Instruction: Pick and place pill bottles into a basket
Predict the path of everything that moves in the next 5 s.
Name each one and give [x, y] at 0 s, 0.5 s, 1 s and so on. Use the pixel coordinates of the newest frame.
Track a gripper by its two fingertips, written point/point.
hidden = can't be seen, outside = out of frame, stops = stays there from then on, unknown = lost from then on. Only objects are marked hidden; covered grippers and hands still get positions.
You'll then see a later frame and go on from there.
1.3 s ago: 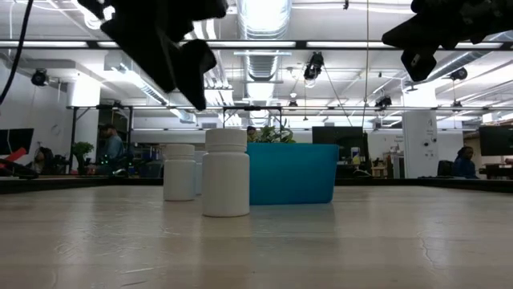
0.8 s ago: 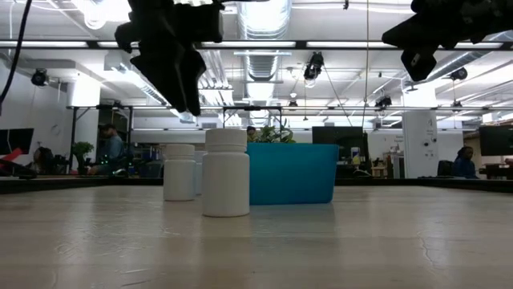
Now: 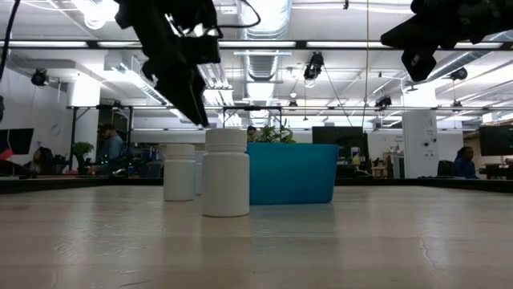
white pill bottle: [207, 173] [207, 173] [207, 173] [207, 173] [207, 173] [207, 173] [207, 173] [207, 173] [216, 144] [226, 108] [234, 87]
robot's left gripper: [209, 121]/[202, 120] [207, 133]/[200, 131] [202, 150]/[194, 148] [207, 155]/[201, 153] [208, 166]/[200, 165] [209, 165]/[202, 163] [207, 165]/[202, 165] [203, 167]/[200, 166] [207, 154]/[204, 153] [227, 104]/[225, 99] [236, 82]/[233, 74]

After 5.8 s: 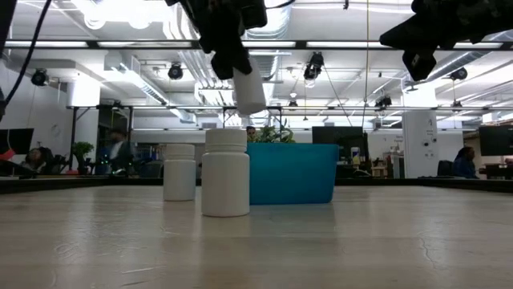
white pill bottle: [248, 86] [259, 96] [260, 109] [258, 117] [256, 125] [259, 133] [262, 142] [259, 153] [256, 158] hidden hidden
robot's left gripper: [254, 83]/[251, 72] [266, 97]/[263, 88] [266, 104]/[263, 96] [271, 104]/[268, 96] [265, 117]/[263, 111] [272, 122]/[271, 115] [268, 143]/[266, 138] [261, 154]/[259, 151] [263, 157]/[262, 155] [264, 169]/[263, 168] [261, 170]/[260, 169]
robot's right gripper: [380, 41]/[380, 41] [380, 42]/[380, 42] [397, 54]/[397, 54] [420, 37]/[420, 37] stops

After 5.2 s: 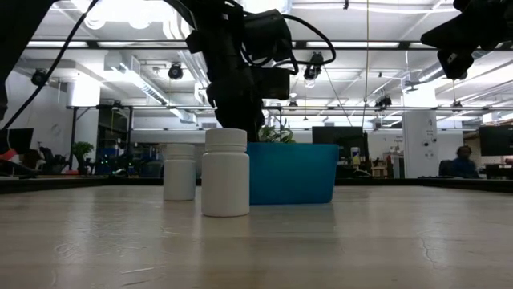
robot's left gripper: [259, 170]/[257, 170] [258, 170]/[256, 170] [259, 169]/[257, 169] [260, 168]/[259, 167] [263, 166]/[261, 165] [263, 166]/[261, 164] [264, 162]/[262, 159] [261, 149]/[258, 144] [263, 93]/[262, 86] [242, 23]/[242, 21] [226, 14]/[226, 14]
robot's right gripper: [421, 41]/[421, 41] [421, 41]/[421, 41] [421, 41]/[421, 41] [421, 41]/[421, 41] [421, 41]/[421, 41] [421, 40]/[421, 40] [421, 39]/[421, 39] [420, 37]/[419, 37] [418, 37]/[418, 37] [416, 40]/[416, 40] [408, 32]/[408, 32]

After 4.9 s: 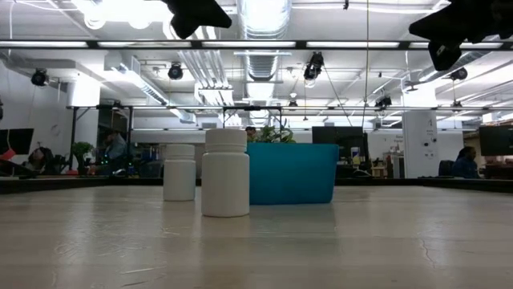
robot's left gripper: [229, 19]/[229, 18] [203, 9]/[203, 9] [187, 20]/[187, 20] [181, 36]/[181, 36] [169, 53]/[169, 53] [161, 48]/[161, 48] [157, 50]/[157, 50] [154, 50]/[154, 50] [154, 54]/[154, 54] [149, 57]/[149, 57] [141, 50]/[141, 50]
robot's right gripper: [409, 30]/[409, 30] [399, 24]/[399, 24] [385, 27]/[385, 27] [367, 11]/[367, 11] [335, 1]/[335, 1] outside outside outside outside outside outside

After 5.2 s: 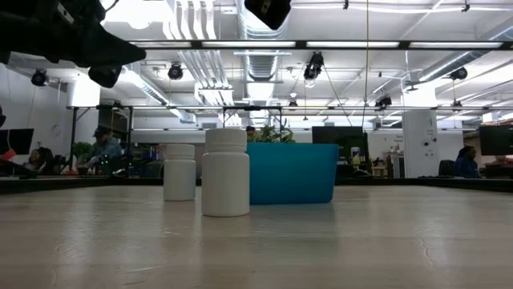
robot's right gripper: outside [244, 22]/[244, 22] [242, 39]/[242, 39] [240, 37]/[240, 37] [242, 54]/[242, 54] [229, 59]/[229, 59] [242, 81]/[242, 81] [234, 71]/[232, 82] [230, 73]/[231, 96] [231, 61]/[233, 100] [230, 56]/[234, 104]

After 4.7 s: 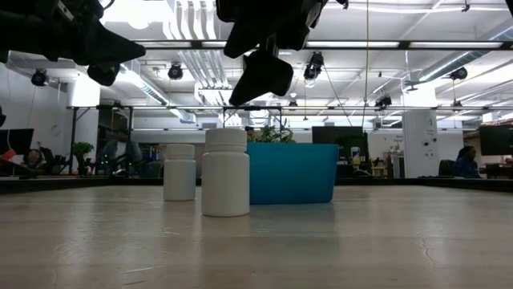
robot's right gripper: [230, 58]/[234, 102] [237, 53]/[237, 102] [252, 68]/[245, 110] [240, 55]/[238, 96] [250, 53]/[244, 93] [226, 67]/[220, 103] [241, 65]/[232, 105] [233, 62]/[224, 102] [230, 78]/[223, 113] [238, 97]/[231, 128] [231, 109]/[226, 137]

